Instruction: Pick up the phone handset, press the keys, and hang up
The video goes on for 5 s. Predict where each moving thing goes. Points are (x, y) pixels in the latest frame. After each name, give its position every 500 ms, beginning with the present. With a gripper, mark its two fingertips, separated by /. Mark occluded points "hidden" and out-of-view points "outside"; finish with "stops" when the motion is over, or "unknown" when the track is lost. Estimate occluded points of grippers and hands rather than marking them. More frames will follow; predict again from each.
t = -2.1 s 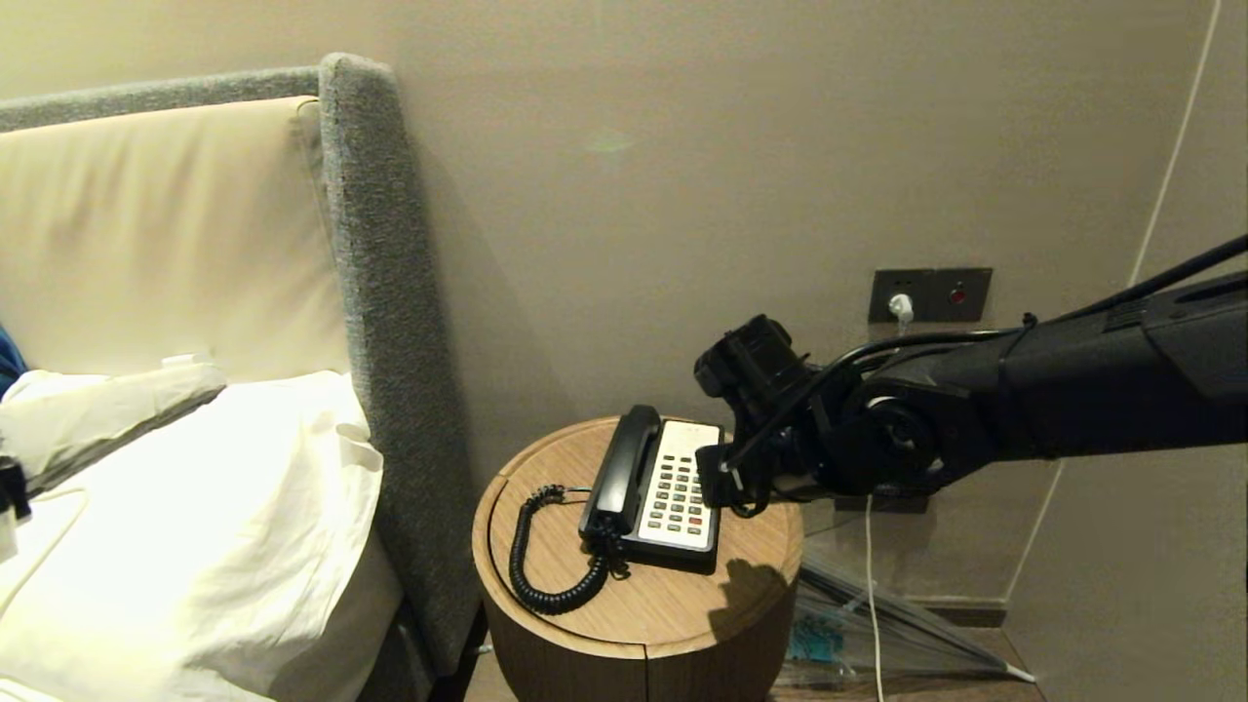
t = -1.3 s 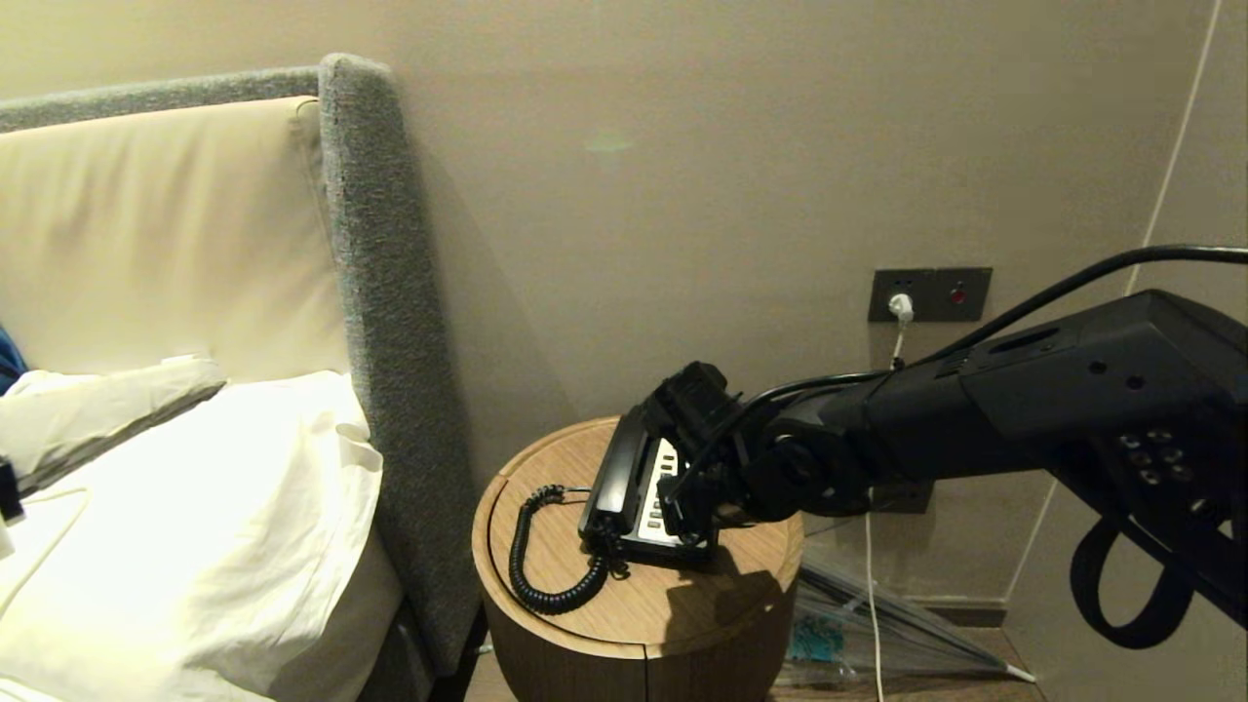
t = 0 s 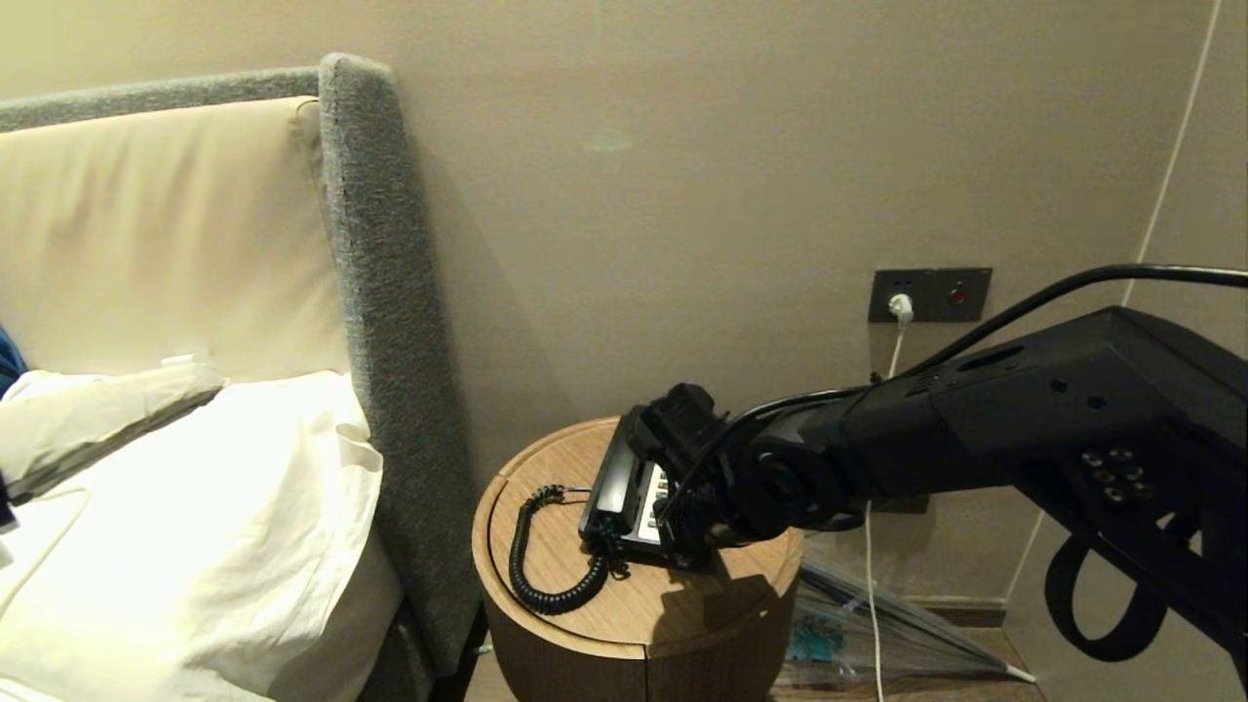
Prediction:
robot's left gripper: (222, 380)/(224, 377) (222, 383)/(224, 380) (221, 440)/(223, 438) (164, 449)/(167, 446) (37, 590)/(40, 587) outside outside outside stops
robot's right gripper: (689, 535)/(691, 534) (689, 539)/(691, 539) (691, 505)/(694, 505) (706, 465)/(709, 464) (712, 436)/(714, 436) (731, 419)/(734, 419) (768, 421)/(770, 421) (828, 429)/(831, 429) (948, 443)/(951, 443) outside outside

